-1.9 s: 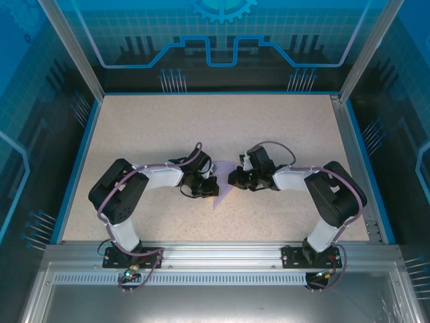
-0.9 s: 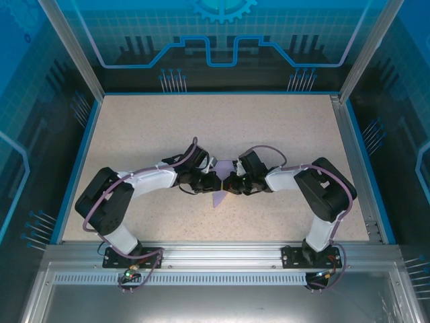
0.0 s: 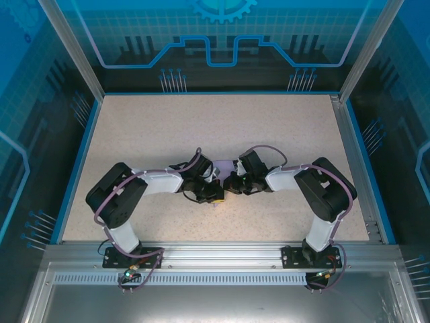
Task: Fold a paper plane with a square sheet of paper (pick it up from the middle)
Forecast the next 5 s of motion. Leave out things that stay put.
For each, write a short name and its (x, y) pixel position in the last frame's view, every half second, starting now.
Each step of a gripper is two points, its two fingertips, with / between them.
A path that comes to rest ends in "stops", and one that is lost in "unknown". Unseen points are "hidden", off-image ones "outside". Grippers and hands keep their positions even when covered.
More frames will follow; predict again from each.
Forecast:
robot's left gripper: (223, 200)/(224, 200) (221, 202)/(221, 202) (217, 205)/(218, 205) (211, 209)/(212, 208) (219, 199)/(221, 198) (211, 208)/(212, 207) (218, 193)/(220, 192) (219, 199)/(220, 199) stops
robot's right gripper: (224, 188)/(224, 188) (224, 188)/(224, 188) (224, 188)/(224, 189) (224, 188)/(224, 189) (223, 188)/(224, 189) (223, 188)/(224, 189) (223, 188)/(224, 188) (224, 185)/(224, 186) (224, 181)/(225, 182) (227, 187)/(227, 187) (237, 178)/(237, 178)

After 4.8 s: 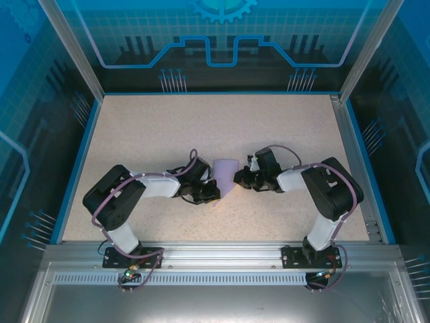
robot's left gripper: (218, 199)/(219, 199) (218, 199)/(219, 199) (218, 199)/(219, 199) (218, 199)/(219, 199) (218, 199)/(219, 199) (217, 198)/(218, 198) (219, 202)/(221, 201) (209, 207)/(212, 206) (218, 185)/(220, 184) (215, 189)/(217, 189) (215, 189)/(217, 189)
robot's right gripper: (234, 180)/(234, 181) (232, 175)/(233, 175) (228, 185)/(229, 185) (234, 178)/(235, 178) (225, 187)/(226, 187) (226, 188)/(227, 188) (227, 188)/(227, 188) (226, 188)/(227, 188) (231, 181)/(233, 182) (235, 179)/(239, 181) (226, 172)/(231, 175)

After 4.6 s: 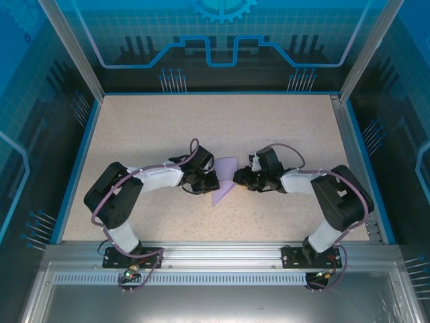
robot's left gripper: (215, 189)/(217, 189) (215, 189)/(217, 189) (213, 190)/(218, 189) (213, 189)/(222, 189) (213, 200)/(225, 203) (211, 196)/(223, 200) (212, 197)/(219, 199) (213, 198)/(218, 199) (213, 198)/(220, 200) (216, 198)/(219, 199) (217, 199)/(218, 199)
robot's right gripper: (233, 180)/(238, 182) (226, 170)/(230, 173) (228, 168)/(229, 168) (231, 175)/(232, 175) (229, 174)/(232, 176) (228, 176)/(231, 177) (228, 174)/(231, 176) (228, 174)/(231, 176) (228, 174)/(231, 176) (228, 174)/(231, 176) (238, 168)/(242, 171)

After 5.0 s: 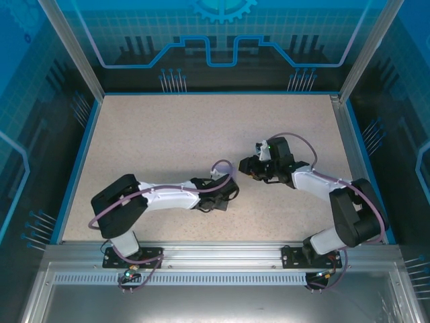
robot's left gripper: (217, 199)/(218, 199) (217, 196)/(217, 196) (217, 193)/(217, 193) stops
robot's right gripper: (238, 168)/(242, 171) (235, 178)/(238, 179) (222, 181)/(223, 182) (218, 179)/(219, 179) (218, 180)/(219, 181) (217, 179)/(218, 180) (217, 179)/(218, 180) (217, 179)/(218, 180) (218, 179)/(220, 180) (230, 179)/(232, 180) (216, 176)/(217, 177)

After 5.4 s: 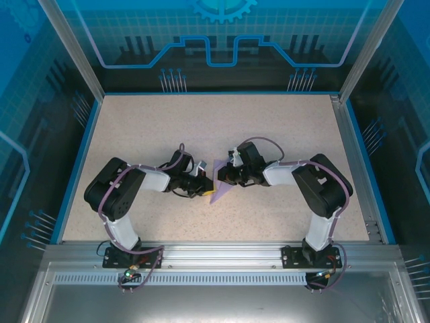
robot's left gripper: (215, 190)/(215, 190) (214, 192)/(216, 191) (214, 191)/(215, 191) (215, 191)/(215, 191) (214, 191)/(215, 191) (214, 191)/(215, 191) (213, 192)/(214, 191) (210, 194)/(212, 192) (210, 196)/(213, 194) stops

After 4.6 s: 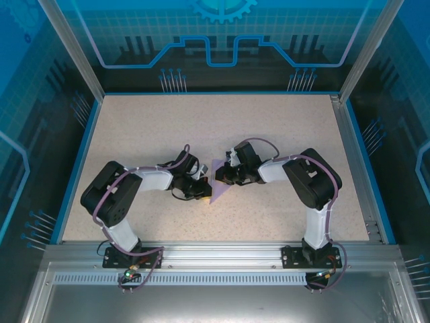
robot's left gripper: (211, 197)/(212, 197) (209, 197)/(213, 196) (208, 198)/(211, 197) (208, 197)/(209, 197) (204, 195)/(207, 194) (217, 192)/(220, 190) (211, 196)/(214, 195) (206, 200)/(208, 199) (214, 194)/(217, 193) (209, 201)/(211, 200) (205, 204)/(206, 203)

